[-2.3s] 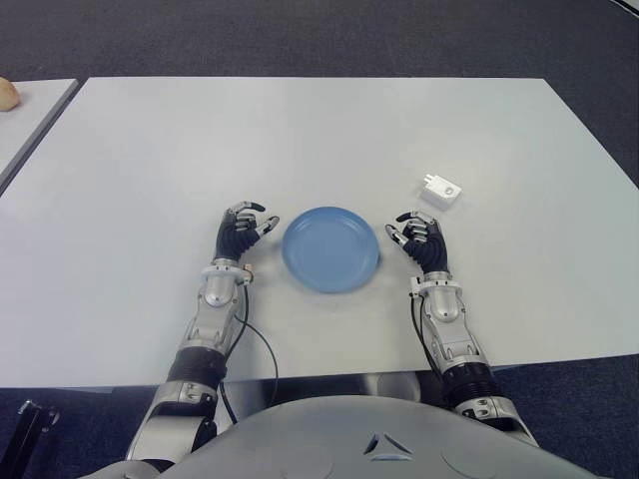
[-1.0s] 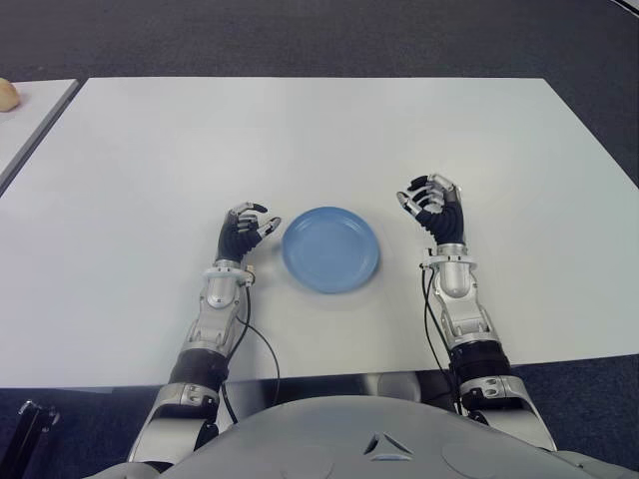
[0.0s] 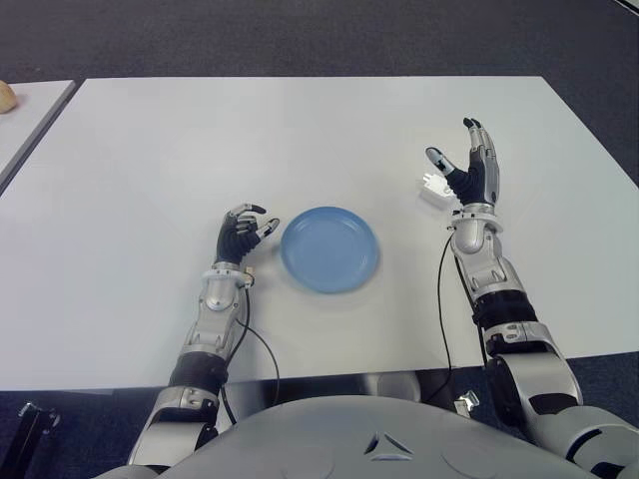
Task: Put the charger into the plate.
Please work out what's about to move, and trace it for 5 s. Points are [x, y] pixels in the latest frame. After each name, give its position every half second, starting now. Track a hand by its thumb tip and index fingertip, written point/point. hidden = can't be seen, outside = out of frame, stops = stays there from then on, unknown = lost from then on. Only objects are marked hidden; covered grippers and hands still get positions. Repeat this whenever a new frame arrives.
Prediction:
right robot hand: [427, 150]/[465, 120] [426, 164]/[462, 146] [424, 179]/[458, 172] [422, 192]/[454, 182] [422, 196]/[452, 183] [421, 201]/[451, 185] [419, 205]/[451, 186] [420, 205]/[453, 188] [422, 207]/[458, 191] stops

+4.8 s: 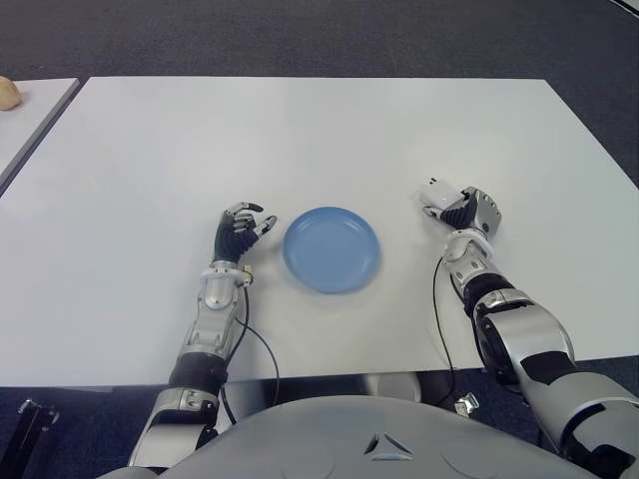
white charger: [441, 196] [439, 196] [433, 195] [419, 187] [402, 180] [374, 184] [340, 202] [325, 227] [320, 242] [321, 250] [322, 256]
blue plate: [330, 249] [330, 249] [330, 249] [330, 249] [330, 249] [330, 249] [330, 249] [327, 249] [325, 251] [331, 259] [335, 264]
right robot hand: [424, 209]/[461, 193] [422, 208]/[459, 193] [416, 206]/[453, 190] [403, 199]/[440, 181] [387, 194]/[422, 172] [362, 201]/[394, 172] [334, 221]/[358, 187] [322, 247]/[337, 208] [321, 263]/[329, 220] [324, 270]/[329, 226] [326, 275]/[327, 230]

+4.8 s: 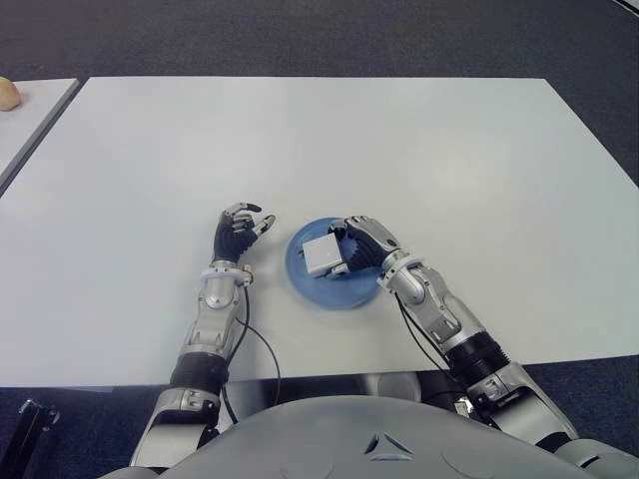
right robot hand: [326, 274]/[329, 230] [326, 275]/[324, 231] [323, 265]/[321, 208] [324, 255]/[329, 199] [325, 245]/[336, 191] [351, 233]/[374, 183] [377, 224]/[409, 181] [385, 215]/[398, 204] [390, 219]/[402, 211] [391, 222]/[403, 216] [392, 224]/[403, 219]

